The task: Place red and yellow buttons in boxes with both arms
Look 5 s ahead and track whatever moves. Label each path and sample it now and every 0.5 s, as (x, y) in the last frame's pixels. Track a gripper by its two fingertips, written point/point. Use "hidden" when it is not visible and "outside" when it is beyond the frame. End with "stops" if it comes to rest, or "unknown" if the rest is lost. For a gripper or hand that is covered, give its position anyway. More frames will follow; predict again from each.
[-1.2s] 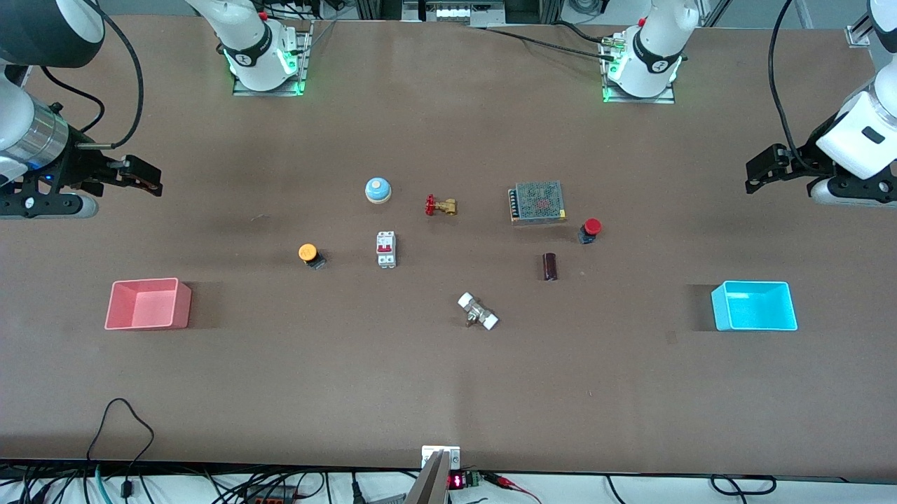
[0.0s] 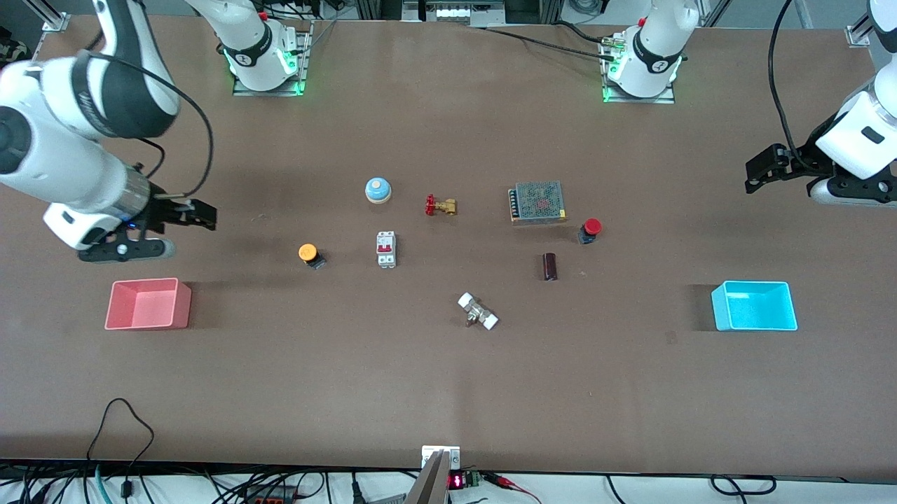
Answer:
yellow push button: (311, 256) (311, 256) (311, 256) (311, 256) (311, 256) (310, 256) (300, 258) (291, 259) (251, 266) (154, 281) (130, 296)
red push button: (590, 231) (590, 231) (590, 231) hidden hidden hidden hidden hidden hidden (758, 308) (747, 306)
robot's left gripper: (748, 189)/(805, 192) (725, 186)/(777, 190) (638, 225)/(682, 224) (584, 234)/(622, 233) (572, 233)/(607, 232) (576, 235)/(596, 234) (594, 237)/(608, 237) (676, 262)/(694, 259) (746, 293)/(764, 292) (750, 310)/(767, 310) (739, 307)/(754, 307)
robot's right gripper: (165, 230)/(212, 226) (215, 237)/(259, 229) (248, 253)/(288, 240) (272, 258)/(309, 245) (278, 258)/(314, 244) (287, 260)/(322, 245) (295, 260)/(321, 248) (302, 258)/(315, 252) (242, 273)/(257, 268) (138, 281)/(155, 278) (122, 293)/(138, 291)

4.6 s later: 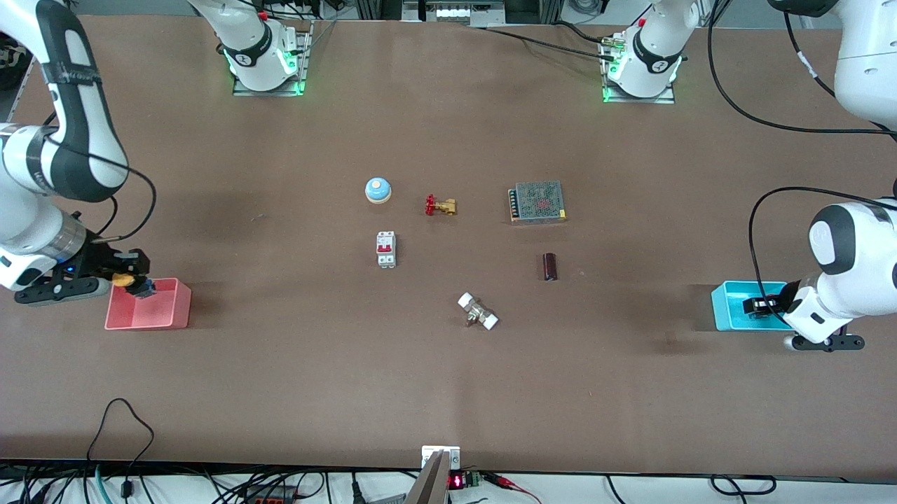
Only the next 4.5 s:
yellow push button: (133, 284) (129, 300) (137, 302) (145, 304) (148, 304) stops
robot's left gripper: (749, 310)/(765, 310) (737, 307)/(752, 306) (743, 310)/(776, 311) (781, 280)/(828, 283) (769, 227)/(825, 232) (759, 221)/(816, 225) (759, 188)/(818, 192) (757, 188)/(815, 192) stops
robot's right gripper: (128, 282)/(145, 279) (124, 296)/(140, 294) (132, 301)/(148, 299) (141, 302)/(156, 300) (137, 302)/(160, 300) (119, 302)/(159, 297) (95, 264)/(143, 256) (116, 207)/(168, 205) (100, 195)/(153, 196) (106, 197)/(158, 197)

